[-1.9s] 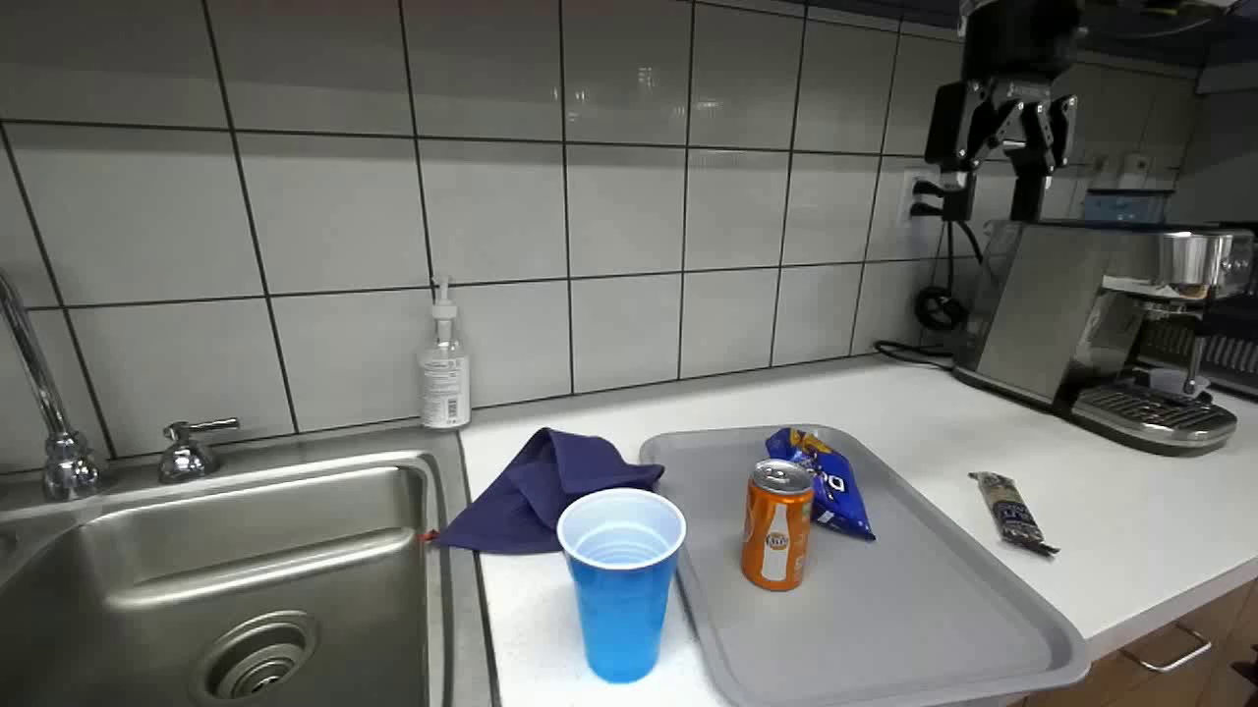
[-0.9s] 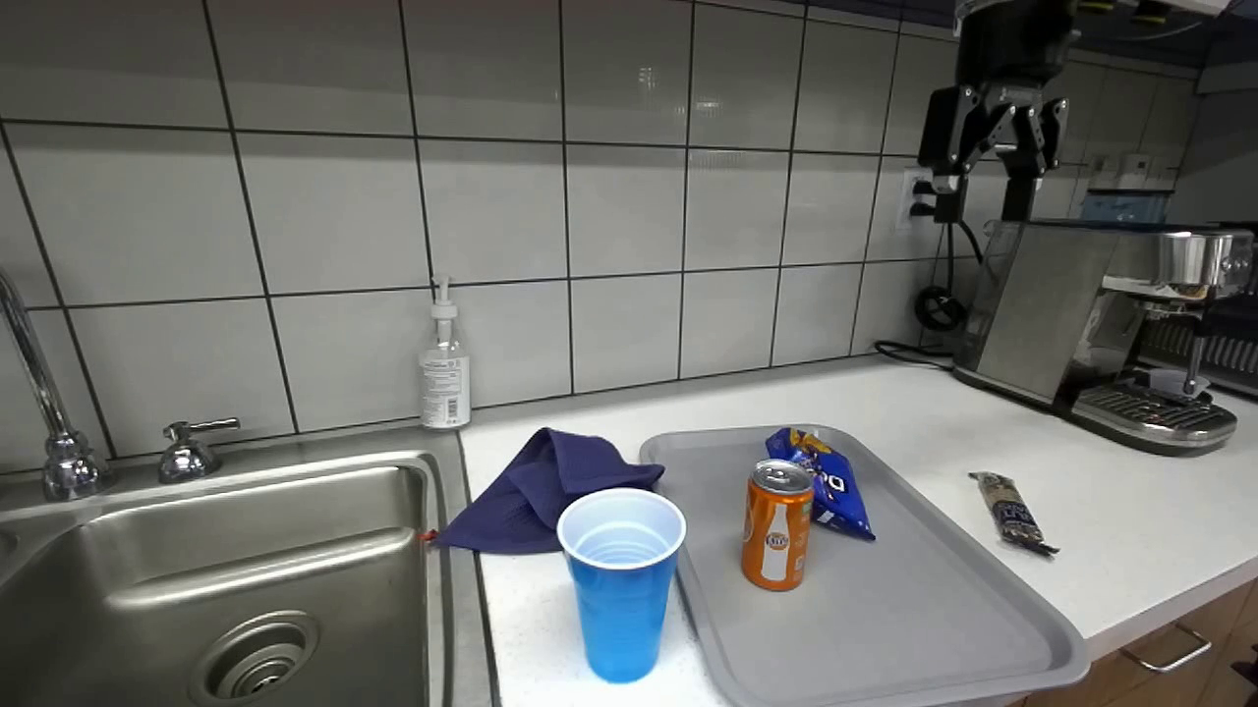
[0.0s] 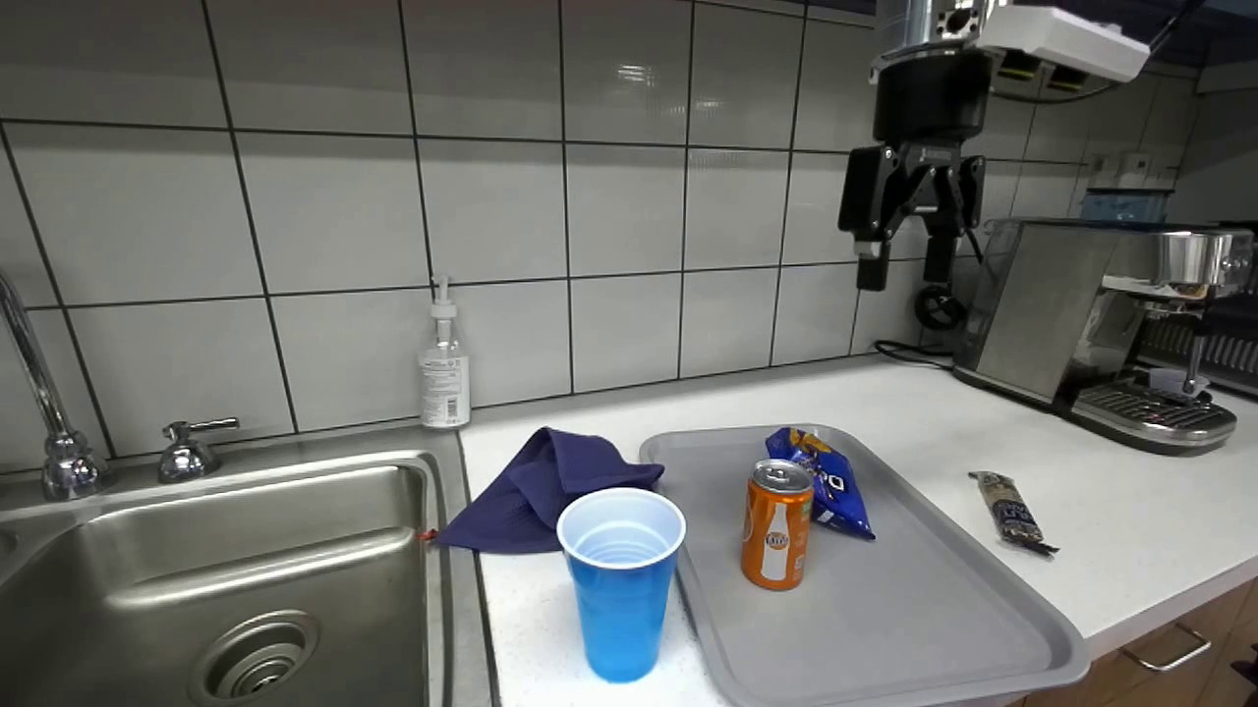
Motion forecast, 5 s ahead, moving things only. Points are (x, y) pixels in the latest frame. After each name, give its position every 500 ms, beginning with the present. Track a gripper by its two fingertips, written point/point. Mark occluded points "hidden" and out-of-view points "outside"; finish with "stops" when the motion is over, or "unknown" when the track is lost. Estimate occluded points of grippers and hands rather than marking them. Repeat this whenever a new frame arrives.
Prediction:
gripper: (931, 282)/(876, 291) (884, 315)/(825, 329) (860, 353)/(797, 371) (858, 382)/(794, 405) (864, 398)/(802, 427) (869, 410)/(807, 442) (866, 423)/(804, 459) (846, 436)/(781, 474) (827, 445)/(761, 484) (822, 464)/(755, 503) (824, 467)/(757, 506)

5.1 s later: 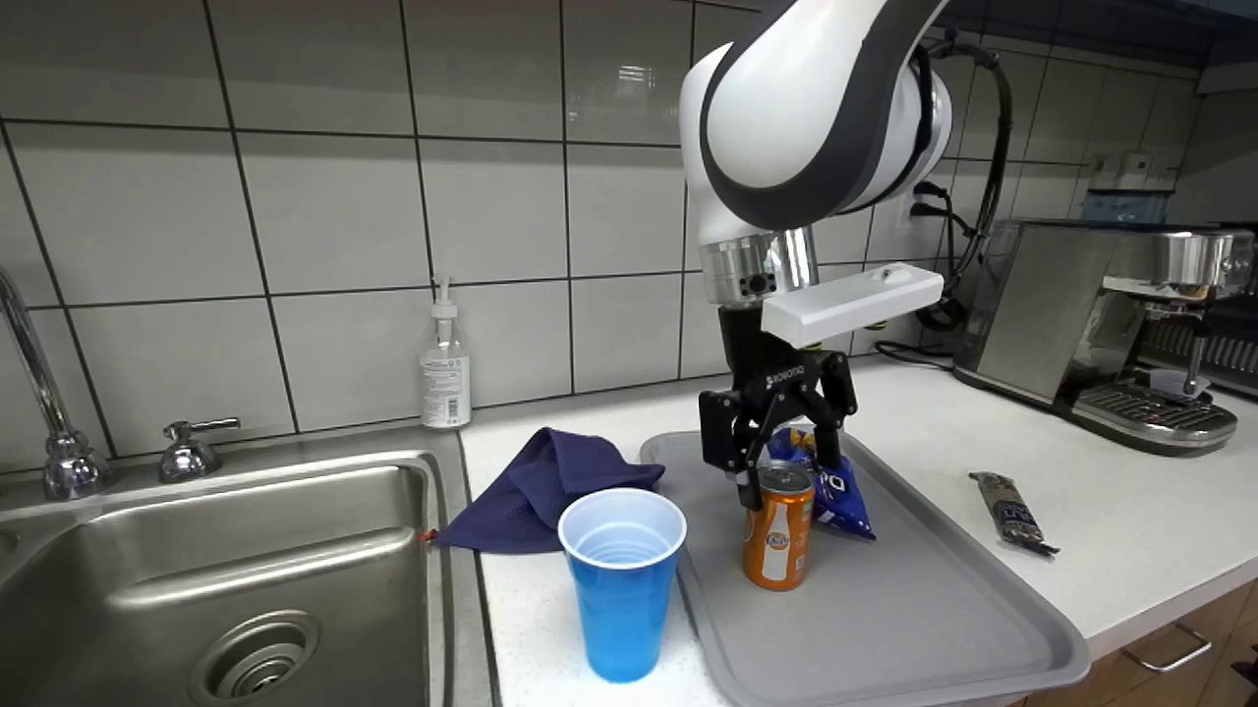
orange soda can: (776, 524) (776, 524) (776, 524) (776, 524) (780, 524) (788, 521) (795, 515) (828, 463) (856, 416) (879, 392) (906, 387)
gripper: (824, 467)/(757, 505) (824, 467)/(757, 505) (826, 470)/(759, 509) (822, 477)/(754, 514) (821, 486)/(755, 521) (812, 501)/(767, 525) (819, 497)/(773, 518) (857, 446)/(811, 460) (884, 402)/(837, 411) (909, 378)/(861, 385) (935, 377)/(888, 382)

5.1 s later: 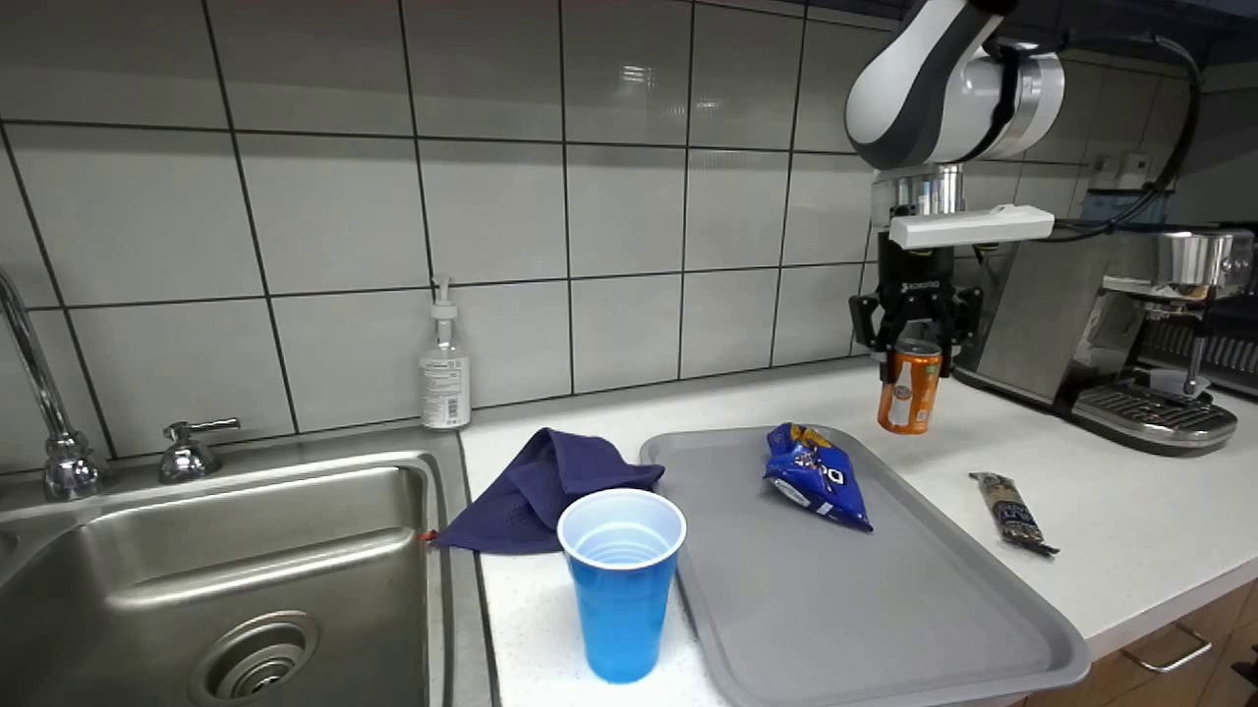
orange soda can: (910, 387) (931, 396) (936, 408) stops
gripper: (939, 377)/(892, 382) (965, 387)/(918, 391) (967, 400)/(921, 402) (961, 409)/(916, 410) (968, 398)/(903, 400) (971, 392)/(906, 394) (988, 387)/(920, 389) (1019, 404)/(945, 405) (1045, 436)/(965, 435) (1058, 463)/(973, 465) (1068, 491)/(980, 494)

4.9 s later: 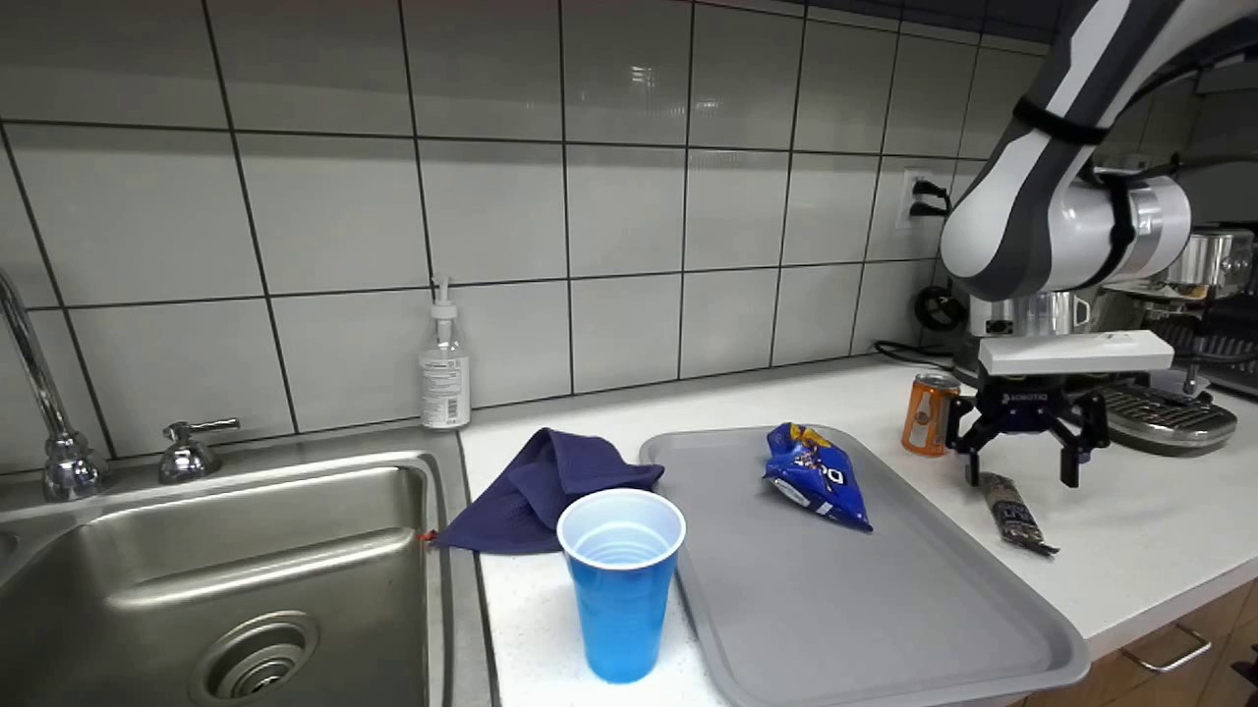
wrapped snack bar: (1012, 513) (1012, 513) (1012, 513) (1013, 513) (1018, 512) (1027, 507) (1035, 495) (1003, 495) (956, 503) (943, 522) (936, 543)
gripper: (1065, 483)/(978, 485) (1070, 508)/(983, 511) (1067, 507)/(981, 510) (1061, 502)/(985, 504) (1025, 506)/(999, 507) (1034, 502)/(1009, 503) (1042, 489)/(1016, 489) (1005, 485)/(978, 486) (954, 491)/(927, 493) (938, 516)/(912, 519) (940, 536)/(915, 539)

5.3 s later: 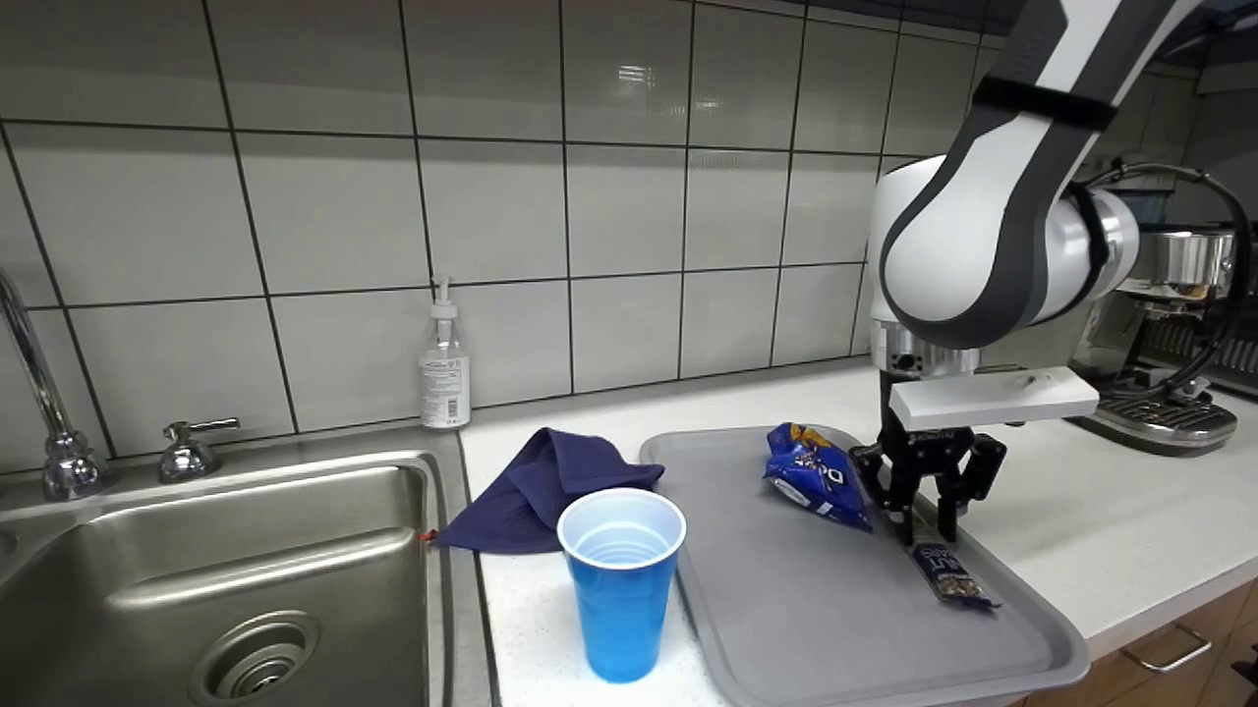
gripper: (944, 535)/(907, 541) (954, 505)/(874, 517) (933, 469)/(853, 482) (886, 441)/(812, 457) (843, 415)/(775, 438) (812, 403)/(747, 432) (792, 403)/(729, 437) (790, 405)/(727, 439) (746, 423)/(677, 462) (717, 438)/(643, 482) (708, 455)/(633, 500)

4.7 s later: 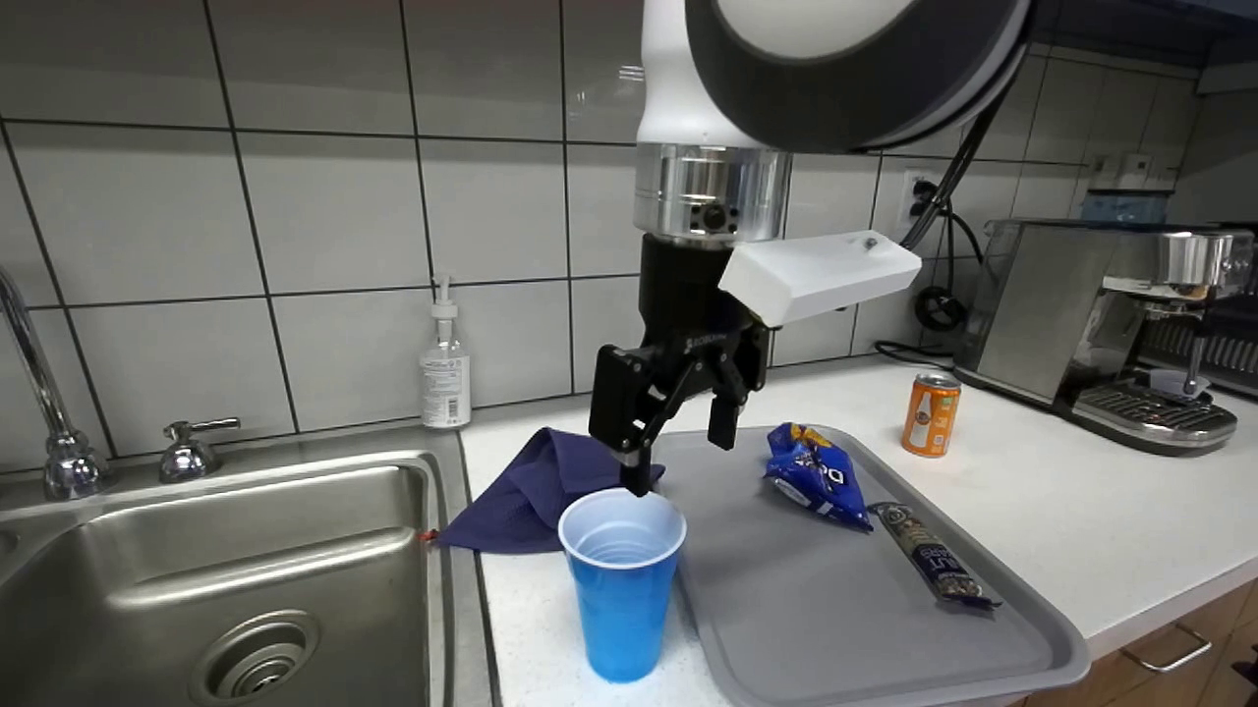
blue plastic cup: (621, 581) (621, 581) (621, 581) (621, 581) (614, 583) (606, 585) (598, 558) (630, 531) (685, 517) (746, 522) (799, 535)
gripper: (713, 443)/(638, 487) (707, 465)/(632, 508) (706, 482)/(632, 523) (691, 499)/(637, 531) (668, 518)/(657, 525) (648, 525)/(644, 527) (634, 507)/(630, 509) (668, 473)/(664, 474) (724, 465)/(720, 466) (782, 473)/(778, 473) (840, 488)/(837, 489)

